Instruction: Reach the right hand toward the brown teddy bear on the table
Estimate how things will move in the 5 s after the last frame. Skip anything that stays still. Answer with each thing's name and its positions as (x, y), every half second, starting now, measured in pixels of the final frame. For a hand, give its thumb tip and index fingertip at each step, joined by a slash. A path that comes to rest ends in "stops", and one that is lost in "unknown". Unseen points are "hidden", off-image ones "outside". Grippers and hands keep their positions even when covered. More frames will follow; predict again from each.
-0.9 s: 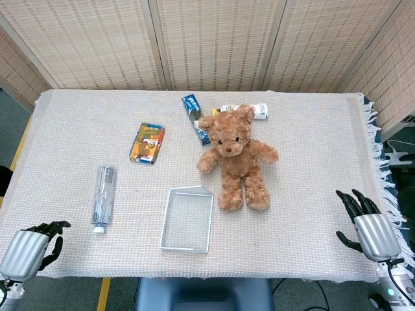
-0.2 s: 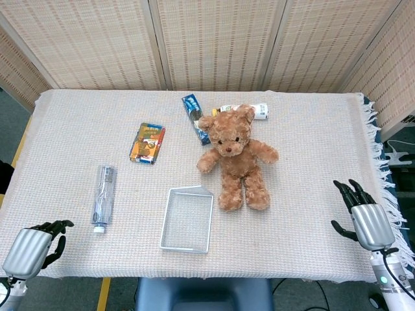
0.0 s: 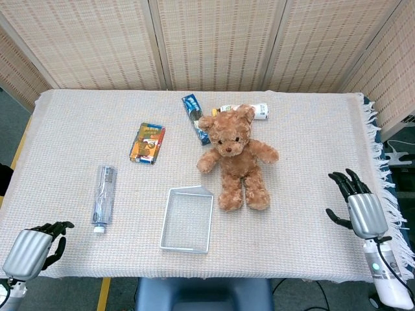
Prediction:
right robot hand: (327, 209)/(328, 174) (298, 175)/(297, 152) (279, 168)/(277, 146) (267, 164)/(266, 144) (270, 161)/(268, 144) (270, 165)/(269, 148) (267, 168)/(267, 151) (268, 165)/(267, 148) (270, 163)/(268, 146) (271, 164)/(268, 143) (270, 167)/(267, 142)

